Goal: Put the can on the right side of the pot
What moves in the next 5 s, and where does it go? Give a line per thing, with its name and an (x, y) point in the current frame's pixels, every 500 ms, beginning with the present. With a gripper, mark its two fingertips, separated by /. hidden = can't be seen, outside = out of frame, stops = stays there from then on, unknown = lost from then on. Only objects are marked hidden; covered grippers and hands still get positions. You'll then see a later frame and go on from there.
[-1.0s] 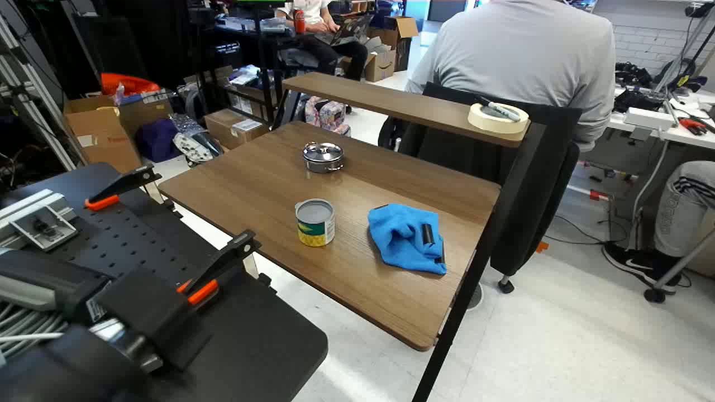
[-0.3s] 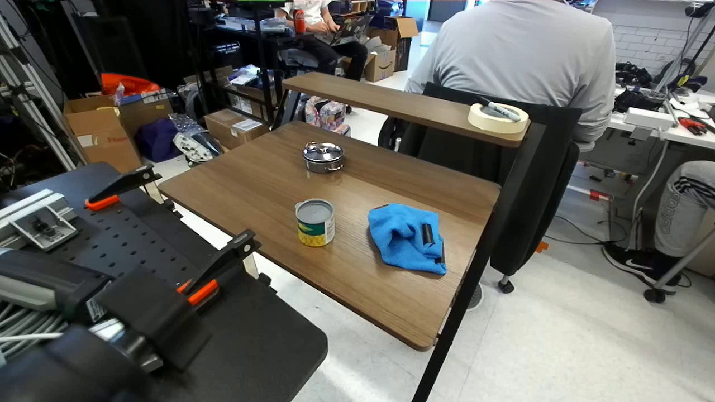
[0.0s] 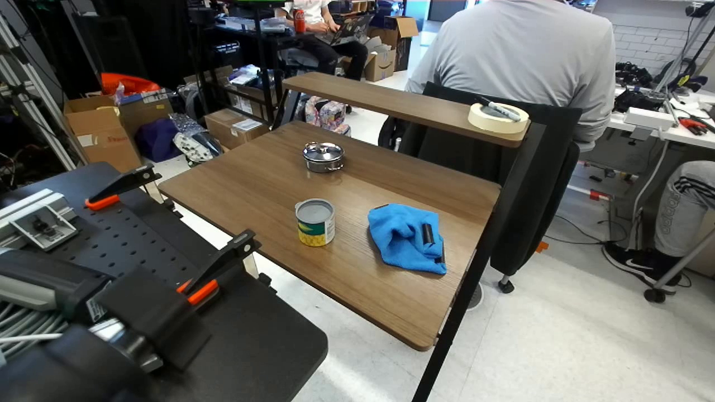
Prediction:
green and yellow tin can: (315, 223) (315, 223) (315, 223) (315, 223) (315, 223) (315, 223) (321, 217) (297, 189) (262, 154) (254, 135) (254, 127)
gripper: outside (233, 77)/(219, 49) (297, 131)/(298, 96) (307, 186)/(319, 150) (302, 221)/(319, 189) (302, 238)/(321, 208) (317, 228)/(328, 206) (296, 214)/(300, 191) (267, 166)/(259, 151) (261, 129)/(243, 123) (265, 125)/(243, 122)

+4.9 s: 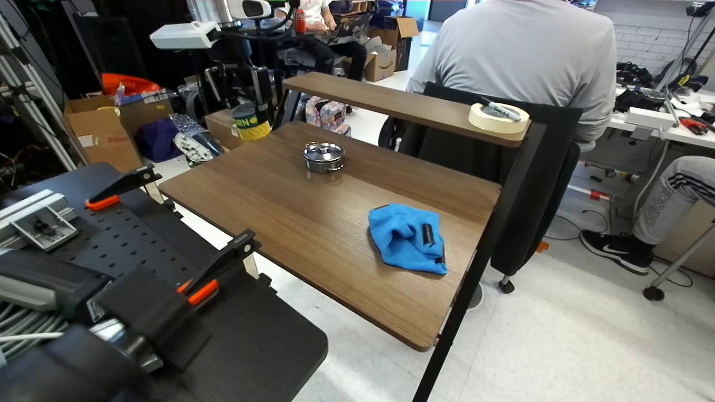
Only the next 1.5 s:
green and yellow tin can: (251, 123) (261, 140) (267, 148) (267, 148)
gripper: (263, 121)/(242, 119) (273, 139)/(251, 137) (282, 145)/(256, 144) (280, 139)/(248, 139)

